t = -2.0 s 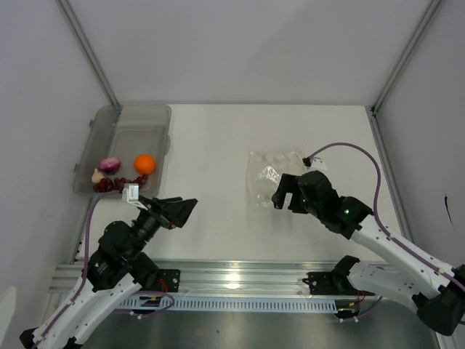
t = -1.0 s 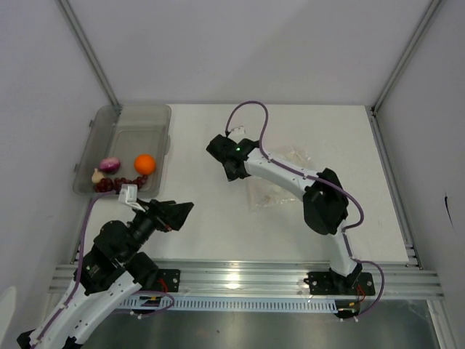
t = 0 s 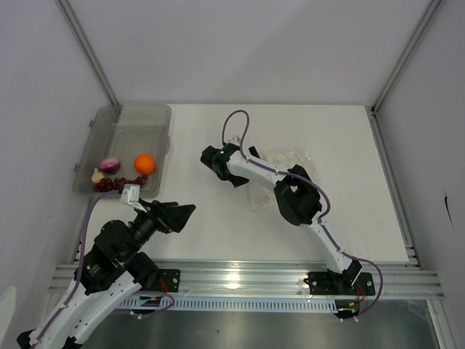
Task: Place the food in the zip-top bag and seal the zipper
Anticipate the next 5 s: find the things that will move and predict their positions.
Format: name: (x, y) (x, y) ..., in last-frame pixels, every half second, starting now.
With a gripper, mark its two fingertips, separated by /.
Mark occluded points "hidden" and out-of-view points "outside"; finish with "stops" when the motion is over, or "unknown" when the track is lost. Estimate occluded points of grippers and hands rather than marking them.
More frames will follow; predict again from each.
clear zip-top bag: (281, 178) (285, 178) (296, 176) (299, 177) (287, 187) (271, 200) (264, 204) (262, 203) (260, 202) stops
robot's left gripper: (178, 202)/(194, 204) (179, 203)/(195, 205) (180, 203)/(196, 205) (185, 204)/(201, 205) (191, 203)/(205, 203) (218, 210)/(230, 209) (232, 211)/(244, 210) (235, 211)/(242, 211) (243, 203)/(243, 203) stops
robot's right gripper: (250, 180)/(268, 171) (255, 177)/(271, 169) (266, 178)/(270, 176) (271, 179)/(271, 179) (269, 179)/(269, 179) (256, 196)/(256, 196) (248, 204)/(248, 204) (250, 201)/(250, 201) (259, 200)/(259, 200) (248, 206)/(266, 202) (250, 204)/(260, 202)

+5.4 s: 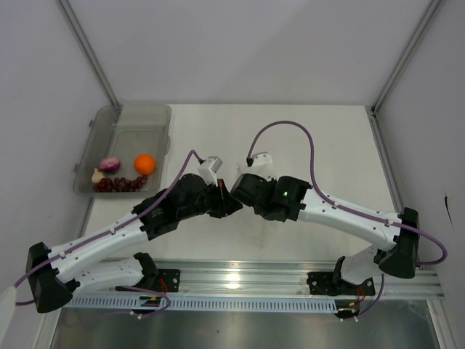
clear zip-top bag: (259, 198) (268, 197) (273, 203) (281, 198) (282, 196) (283, 196) (284, 195) stops
orange: (145, 164) (145, 164) (145, 164) (145, 164) hidden (145, 164) (145, 164) (145, 164) (146, 163) (144, 159) (178, 160)
robot's left gripper: (242, 205)/(242, 205) (242, 206)/(242, 206) (245, 210)/(250, 211) (221, 194)/(242, 196) (162, 169)/(184, 156) (138, 170)/(153, 150) (134, 173)/(145, 153) (139, 171)/(150, 153) (143, 171)/(151, 157) (141, 168)/(149, 154) (161, 168)/(171, 153)
robot's right gripper: (264, 200)/(264, 200) (292, 186)/(292, 186) (291, 193)/(291, 193) (289, 191)/(289, 191) (287, 189)/(287, 189) (289, 188)/(289, 188) stops

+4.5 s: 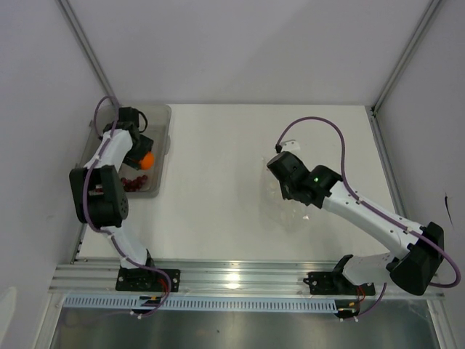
clear zip-top bag: (285, 194) (285, 192) (279, 192) (277, 193) (278, 196) (281, 198) (279, 195) (274, 191) stops
orange: (144, 159) (179, 160) (228, 185) (255, 189) (259, 190) (258, 195) (271, 207) (276, 203) stops
robot's left gripper: (140, 168)/(148, 153) (169, 168)/(181, 154) (227, 188)/(236, 189) (252, 191)/(261, 194) (254, 193)/(265, 194) (251, 198)/(264, 198) (249, 196)/(266, 197) (232, 186)/(250, 189) (192, 177)/(213, 167) (137, 166)/(150, 144) (117, 189)/(122, 165)
robot's right gripper: (291, 188)/(291, 188) (292, 187)/(292, 187) (282, 188)/(282, 188) (277, 191)/(277, 191) (277, 192)/(277, 192) (276, 190)/(276, 190) (276, 189)/(276, 189) stops

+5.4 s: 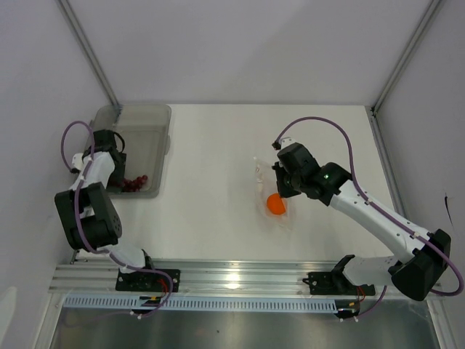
bunch of red grapes: (119, 185) (120, 186) (119, 184) (118, 182) (125, 176) (148, 166) (193, 164) (230, 167) (252, 186) (261, 193) (267, 199)
robot's left gripper: (117, 191)/(120, 168) (124, 198)/(126, 178) (125, 195)/(126, 183) (123, 185)/(124, 176) (125, 181)/(126, 173) (150, 170)/(152, 162) (193, 166)/(198, 162) (226, 169)/(229, 170) (247, 186)/(249, 188) (256, 190)/(260, 192) (266, 193)/(271, 195)

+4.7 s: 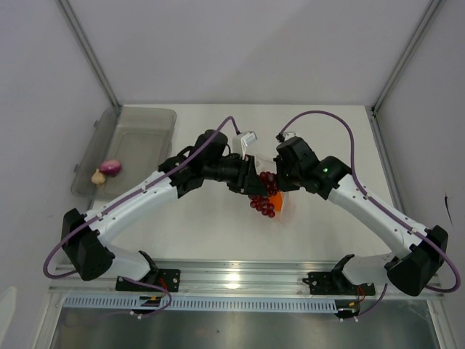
clear zip-top bag: (275, 190) (273, 197) (276, 200) stops
orange: (275, 201) (276, 200) (281, 200) (282, 200) stops
bunch of red grapes: (264, 193) (271, 205) (277, 209) stops
robot's left gripper: (262, 191)/(267, 193) (261, 192)/(271, 196) (253, 185)/(268, 192) (211, 169)/(233, 169) (145, 177)/(164, 159) (131, 186)/(138, 165) (117, 183)/(119, 161) (112, 178)/(113, 157) (112, 181)/(113, 161) (109, 181)/(110, 161) (109, 180)/(110, 163)

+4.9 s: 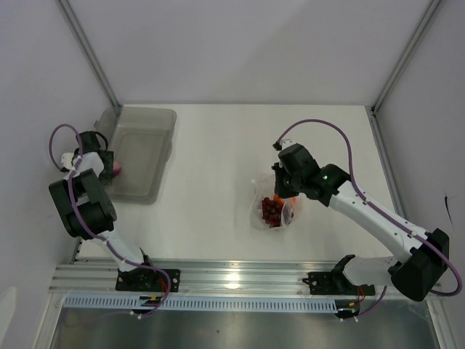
red onion: (110, 168) (109, 169) (111, 171) (114, 173) hidden hidden hidden hidden (120, 175) stops
robot's left gripper: (109, 180)/(110, 163) (109, 176)/(110, 164) (113, 177)/(114, 166) (115, 180)/(116, 171) (120, 171)/(120, 171) (134, 160)/(136, 155) (120, 170)/(128, 150) (113, 178)/(129, 163) (101, 173)/(119, 161) (107, 177)/(126, 167) (110, 183)/(129, 174)

